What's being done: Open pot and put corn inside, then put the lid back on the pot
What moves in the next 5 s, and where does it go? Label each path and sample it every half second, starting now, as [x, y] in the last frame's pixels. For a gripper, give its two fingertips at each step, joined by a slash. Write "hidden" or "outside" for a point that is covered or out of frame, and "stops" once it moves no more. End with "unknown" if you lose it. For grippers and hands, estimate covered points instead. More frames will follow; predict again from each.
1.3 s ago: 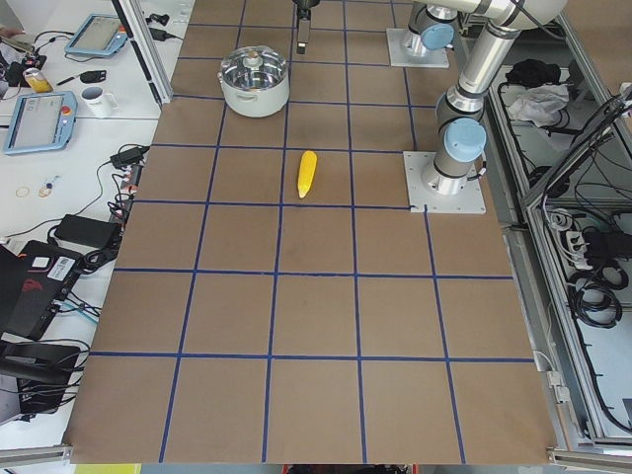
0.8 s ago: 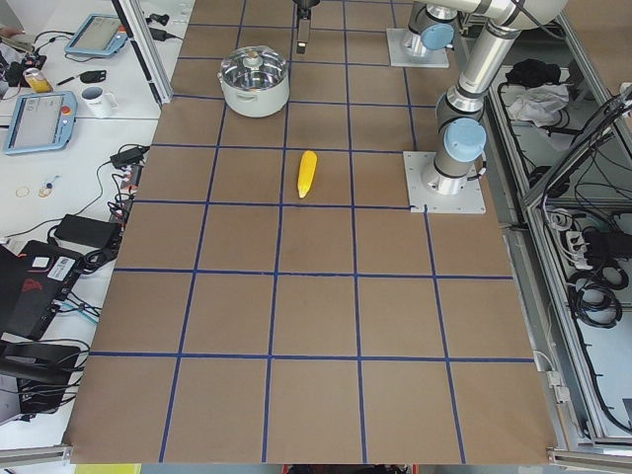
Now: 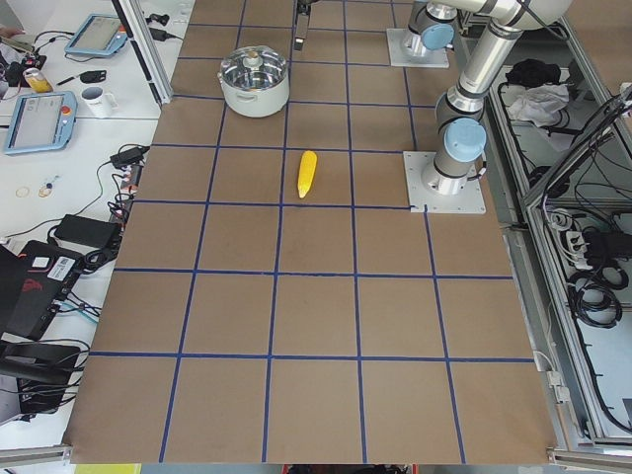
glass pot lid: [253, 66] [253, 66] [253, 66] [253, 66] [253, 66] [253, 66] [253, 66] [253, 66] [253, 66] [253, 66] [261, 46]
robot's left gripper: [297, 53]/[298, 34] [299, 73]/[294, 56] [308, 86]/[290, 71] [315, 98]/[289, 87] [311, 116]/[283, 109] [310, 131]/[283, 125] [312, 140]/[286, 135] [317, 148]/[291, 145] [320, 154]/[295, 154] [320, 165]/[295, 166] [317, 171]/[293, 171]
robot's right gripper: outside outside outside outside outside [252, 27]/[257, 13] [246, 57]/[251, 43] [248, 62]/[252, 48] [249, 63]/[252, 52] [249, 63]/[252, 55] [248, 53]/[251, 45]

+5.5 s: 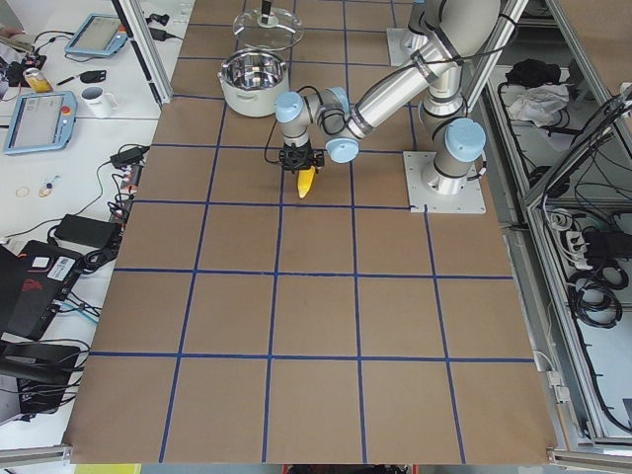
yellow corn cob: [307, 173] [305, 174] [303, 171] [297, 158] [286, 128] [274, 98] [263, 74] [256, 66] [253, 67] stops
glass pot lid: [268, 29] [296, 8] [303, 2] [304, 1] hidden hidden hidden hidden hidden hidden hidden
robot's left gripper: [318, 172]/[295, 172] [313, 173]/[301, 173] [311, 171]/[303, 171] [302, 162]/[293, 163] [282, 121]/[273, 122] [273, 83]/[264, 84] [266, 67]/[257, 67] [260, 63]/[252, 62] [253, 61]/[244, 59] [252, 65]/[244, 64] [253, 66]/[245, 65]
robot's right gripper: [262, 27]/[264, 18] outside outside outside outside outside outside outside stops

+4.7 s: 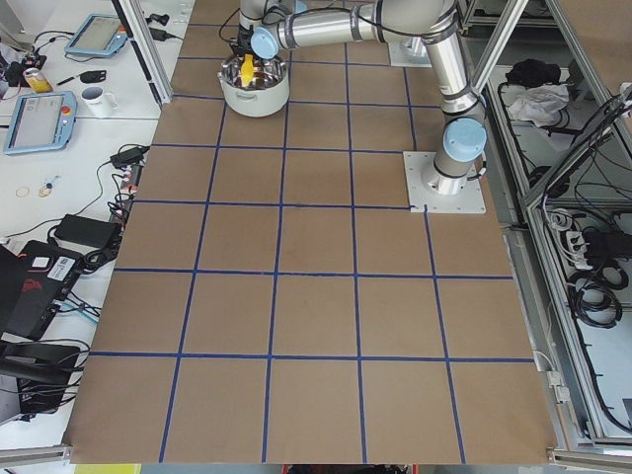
yellow corn cob: [248, 67] [249, 69] [250, 70] [251, 73] [253, 76] stops
robot's left gripper: [252, 66]/[244, 65] [253, 66]/[245, 65] [254, 68]/[246, 68] [258, 71]/[245, 70] [260, 69]/[241, 67] [257, 60]/[240, 54] [258, 64]/[243, 54] [259, 68]/[248, 54] [276, 51]/[270, 32] [286, 46]/[285, 27] [279, 40]/[285, 20]
robot's right gripper: outside outside outside outside outside outside outside [268, 6]/outside [250, 44]/[254, 37] [248, 54]/[252, 46] [249, 56]/[252, 49]

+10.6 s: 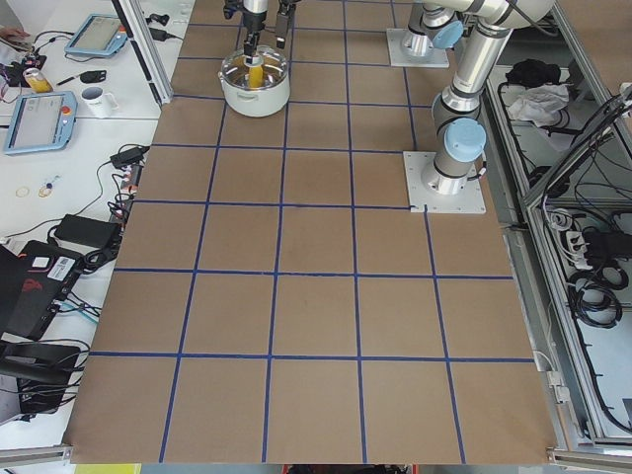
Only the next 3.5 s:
robot's right gripper: [249, 62]/[253, 55] [249, 62]/[252, 54] [249, 63]/[252, 55] [249, 62]/[252, 54] [249, 61]/[253, 54] [258, 48]/[263, 34] [287, 11]/outside outside

